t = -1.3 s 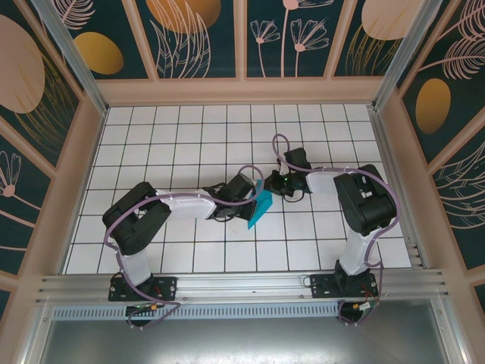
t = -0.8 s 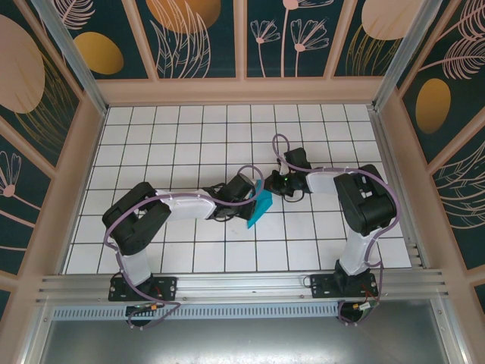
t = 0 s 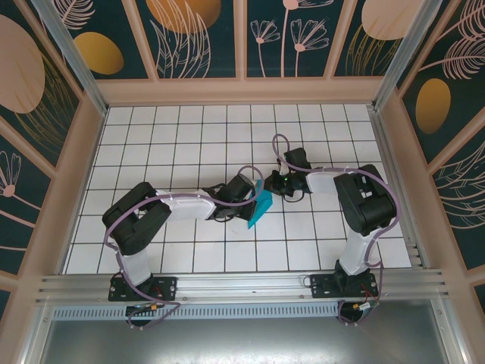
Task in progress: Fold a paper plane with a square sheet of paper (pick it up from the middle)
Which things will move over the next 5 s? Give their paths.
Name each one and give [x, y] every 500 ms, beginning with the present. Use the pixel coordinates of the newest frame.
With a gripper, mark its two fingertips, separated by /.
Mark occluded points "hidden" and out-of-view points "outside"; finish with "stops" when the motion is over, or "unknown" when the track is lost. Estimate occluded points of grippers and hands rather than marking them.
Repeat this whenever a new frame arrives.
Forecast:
robot's right gripper: [265, 188]/[266, 188] [264, 187]/[266, 188] [273, 181]/[275, 182] [258, 217]/[258, 218] [256, 219]/[256, 219] [257, 220]/[257, 220] [260, 216]/[260, 216] [264, 210]/[264, 210] [264, 212]/[264, 212] [266, 199]/[267, 199] [268, 203]/[268, 203]

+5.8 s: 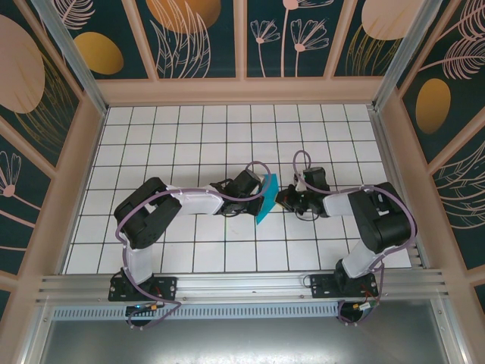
robot's left gripper: [258, 205]/[258, 205] [258, 205]/[258, 205] [258, 205]/[258, 205] [258, 205]/[258, 205] [258, 205]/[258, 205] [257, 204]/[259, 205] [261, 196]/[264, 197] [265, 211]/[266, 211] [261, 211]/[262, 211] [261, 211]/[262, 211] [266, 209]/[267, 209]
robot's right gripper: [275, 200]/[275, 200] [275, 189]/[275, 189] [277, 195]/[277, 196] [278, 194]/[278, 195] [273, 190]/[273, 191] [272, 199]/[272, 199] [272, 199]/[272, 199] [272, 198]/[273, 199] [269, 194]/[269, 194] [267, 202]/[267, 202] [267, 201]/[267, 202]

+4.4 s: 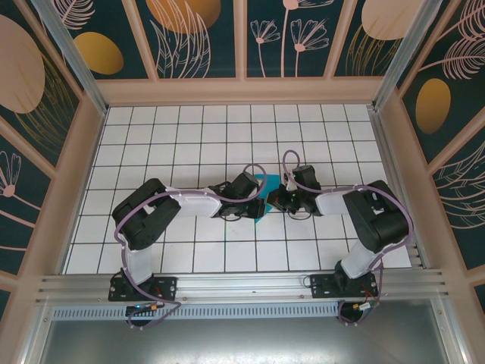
robot's left gripper: [261, 211]/[262, 211] [265, 208]/[266, 208] [262, 218]/[263, 218] [261, 218]/[261, 218] [254, 220]/[255, 220] [257, 213]/[257, 212] [263, 214]/[263, 214] [254, 219]/[254, 219] [262, 201]/[262, 201] [259, 208]/[259, 208] [259, 208]/[259, 208]

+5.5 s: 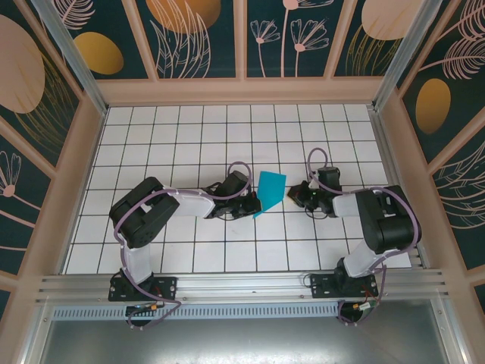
folded blue paper: [270, 191] [266, 194] [266, 194] [265, 194] [262, 192] [258, 191] stops
robot's left gripper: [259, 208]/[259, 208] [255, 211]/[256, 211] [260, 193]/[261, 193] [255, 198]/[256, 198] [255, 199]/[256, 199] [250, 196]/[251, 196] [246, 198]/[248, 198] [246, 199]/[247, 199] [246, 196]/[247, 196] [241, 190]/[242, 190] [240, 194]/[241, 194]
robot's right gripper: [287, 193]/[287, 194] [283, 191]/[286, 194] [276, 196]/[282, 201] [273, 199]/[280, 205] [268, 195]/[274, 200] [264, 194]/[269, 199] [264, 191]/[269, 196] [259, 189]/[264, 194] [263, 187]/[269, 193] [264, 188]/[270, 194] [260, 187]/[266, 193]

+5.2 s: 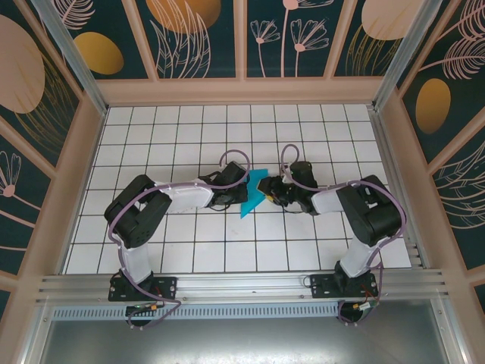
folded blue paper: [255, 190] [253, 189] [251, 193] stops
robot's left gripper: [240, 194]/[241, 194] [239, 195]/[241, 194] [233, 196]/[239, 195] [233, 209]/[240, 209] [233, 208]/[236, 208] [235, 210]/[237, 210] [236, 211]/[238, 210] [237, 210]/[246, 211] [236, 213]/[246, 215] [236, 213]/[244, 215] [238, 212]/[242, 213]
robot's right gripper: [257, 187]/[263, 192] [254, 190]/[255, 190] [252, 197]/[253, 197] [244, 191]/[249, 196] [245, 196]/[251, 199] [246, 202]/[253, 205] [248, 205]/[251, 206] [249, 205]/[250, 205] [248, 203]/[250, 204] [246, 201]/[249, 202] [246, 200]/[249, 202]

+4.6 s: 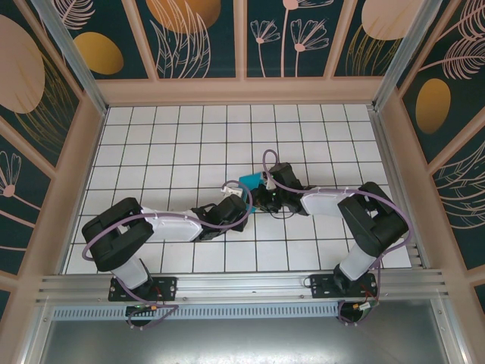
robot's right gripper: [246, 201]/[249, 202] [245, 200]/[249, 202] [249, 192]/[257, 196] [264, 193]/[272, 198] [245, 194]/[254, 198] [247, 198]/[252, 200] [246, 198]/[252, 201] [247, 198]/[251, 200] [248, 199]/[250, 200] [248, 199]/[250, 200] [247, 194]/[255, 198]

